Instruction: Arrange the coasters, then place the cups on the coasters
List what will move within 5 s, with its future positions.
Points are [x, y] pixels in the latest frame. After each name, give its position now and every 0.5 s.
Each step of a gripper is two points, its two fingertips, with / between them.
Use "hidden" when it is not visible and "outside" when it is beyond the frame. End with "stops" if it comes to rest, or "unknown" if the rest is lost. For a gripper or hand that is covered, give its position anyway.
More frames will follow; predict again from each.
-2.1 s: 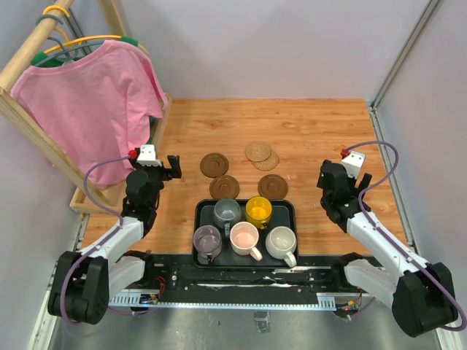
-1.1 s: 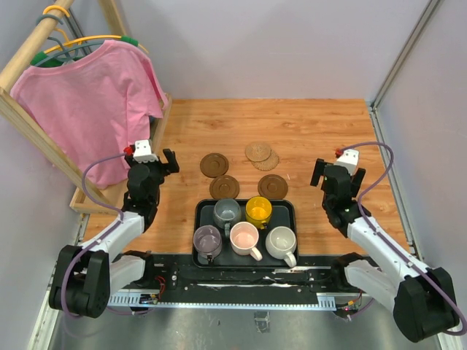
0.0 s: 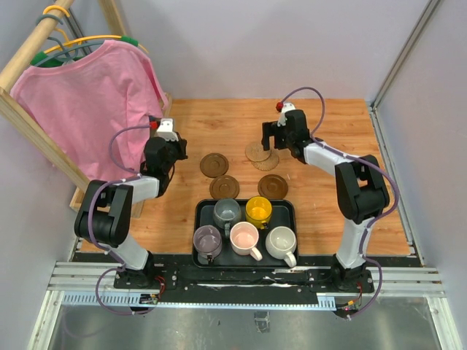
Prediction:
dark brown wooden coaster: [214, 165] [214, 165] [214, 165] [214, 165] [213, 166] [201, 167] [201, 167] [201, 167] [201, 167] [200, 165] [198, 162]
light woven coaster: [258, 152] [258, 152] [253, 152] [246, 154] [239, 161] [230, 167] [230, 167] [230, 167] [230, 167] [230, 163] [232, 155]
light woven scalloped coaster: [265, 159] [265, 159] [264, 160] [263, 161] [258, 164] [257, 165] [257, 165] [257, 165] [257, 164] [257, 161] [259, 157]
robot's left gripper: [186, 140]/[186, 140] [185, 141]/[186, 141] [184, 140]/[184, 140] [182, 139]/[183, 140] [182, 140]/[182, 140] [187, 141]/[187, 141] [188, 150]/[193, 151] [190, 156]/[203, 158] [196, 163]/[205, 164] [198, 163]/[207, 164] [196, 151]/[205, 151]
robot's right gripper: [262, 142]/[282, 138] [255, 147]/[274, 143] [252, 153]/[264, 149] [254, 152]/[254, 151] [245, 158]/[246, 157] [244, 166]/[246, 164] [248, 167]/[263, 160] [240, 168]/[261, 160] [237, 169]/[257, 162] [235, 164]/[256, 158] [238, 155]/[259, 152]

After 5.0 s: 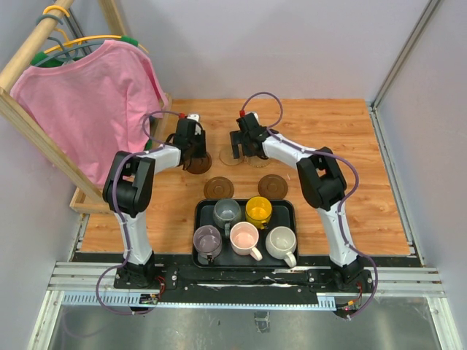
dark brown wooden coaster: [219, 189] [219, 189] [219, 189] [219, 189] [219, 189] [221, 188] [246, 183] [265, 180] [266, 179] [266, 179] [270, 179]
dark brown wooden coaster: [273, 187] [273, 187] [273, 187] [273, 187] [273, 187] [282, 183] [304, 177] [314, 167] stops
robot's left gripper: [196, 151]/[205, 151] [198, 144]/[207, 144] [198, 134]/[208, 134] [219, 167]/[219, 167] [220, 176]/[220, 176] [225, 185]/[225, 185] [251, 181]/[251, 181] [278, 176]/[278, 176] [274, 163]/[275, 164] [227, 161]/[227, 161] [215, 159]/[216, 159]
robot's right gripper: [238, 155]/[260, 152] [242, 153]/[263, 149] [255, 147]/[279, 142] [280, 182]/[281, 182] [274, 188]/[274, 188] [286, 182]/[287, 182] [309, 174]/[309, 174] [317, 164]/[317, 164] [303, 155]/[305, 155] [274, 175]/[274, 174] [273, 178]/[273, 178]

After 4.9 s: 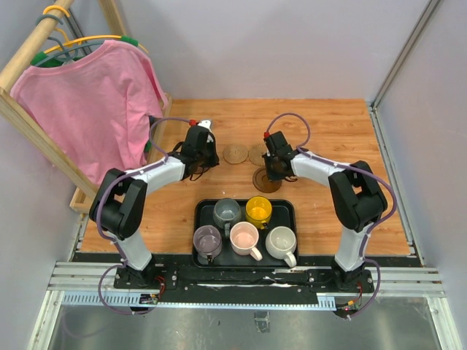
dark brown wooden coaster: [198, 162] [198, 162] [198, 162] [198, 162] [198, 162] [198, 162] [194, 156] stops
dark brown wooden coaster: [266, 179] [285, 174] [294, 162] [287, 157] [279, 157] stops
dark brown wooden coaster: [314, 167] [316, 166] [324, 163] [324, 163] [324, 163] [324, 163] hidden hidden hidden hidden hidden
light woven coaster: [235, 153] [235, 153] [235, 153] [233, 153] [225, 153] stops
light woven scalloped coaster: [262, 155] [262, 155] [262, 155] [260, 155] [252, 155] stops
robot's left gripper: [218, 159]/[218, 159] [214, 159]/[215, 159] [205, 158]/[207, 158] [196, 156]/[198, 155] [198, 157]/[200, 156] [199, 159]/[200, 159] [192, 152]/[193, 152] [196, 153]/[197, 152] [194, 157]/[195, 157] [193, 158]/[194, 158] [193, 163]/[194, 162]
robot's right gripper: [271, 179]/[271, 179] [292, 173]/[293, 173] [296, 157]/[296, 157] [284, 154]/[284, 154] [274, 155]/[274, 155] [276, 151]/[276, 151] [259, 150]/[259, 150] [245, 152]/[247, 152] [246, 156]/[247, 155] stops

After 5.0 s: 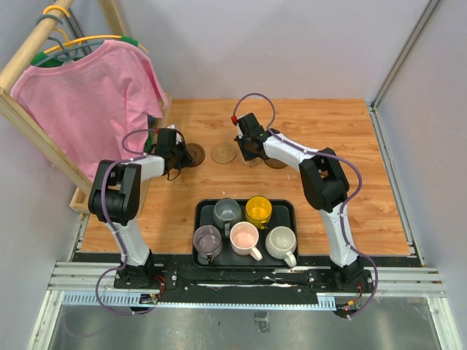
robot's left gripper: [193, 162]/[194, 162] [194, 166]/[195, 165] [206, 147]/[208, 146] [226, 156]/[228, 156] [226, 154]/[227, 154] [224, 151]/[225, 151] [220, 154]/[221, 154] stops

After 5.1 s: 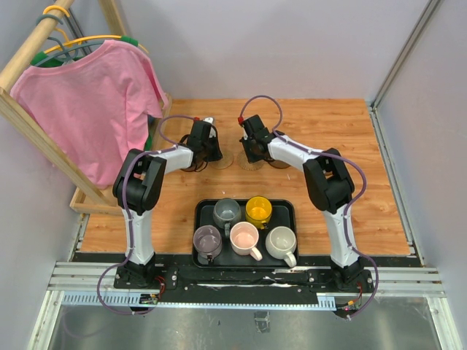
robot's left gripper: [221, 157]/[222, 156] [220, 157]/[222, 157] [221, 145]/[224, 144] [213, 153]/[216, 153] [205, 145]/[208, 145] [206, 146]/[209, 145] stops
robot's right gripper: [251, 160]/[251, 160] [252, 159]/[253, 158] [266, 142]/[267, 142] [282, 148]/[283, 148] [280, 154]/[281, 154] [285, 157]/[285, 157] [285, 159]/[286, 159] [289, 143]/[290, 143] [319, 154]/[320, 154] [324, 163]/[325, 163] [322, 164]/[323, 164]

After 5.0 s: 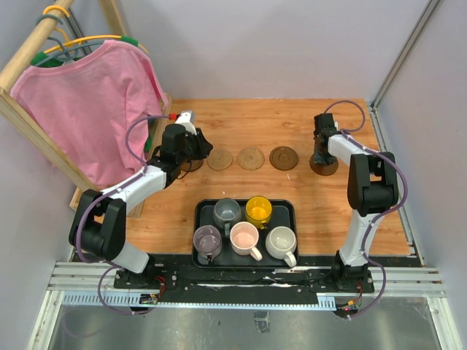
robot's left gripper: [209, 146]/[213, 146] [209, 146]/[213, 146] [209, 146]/[213, 146] [209, 146]/[213, 146] [201, 145]/[212, 144] [176, 154]/[199, 149] [167, 167]/[189, 160] [170, 175]/[192, 169] [174, 181]/[195, 175] [176, 180]/[197, 174] [178, 180]/[199, 174]
robot's right gripper: [322, 164]/[323, 164] [319, 160]/[320, 160] [318, 157]/[318, 157] [318, 157]/[319, 157] [318, 147]/[334, 150] [327, 167]/[353, 174] [333, 184]/[359, 194] [308, 201]/[336, 204] [278, 214]/[301, 209] [264, 222]/[278, 215] [262, 223]/[273, 217]

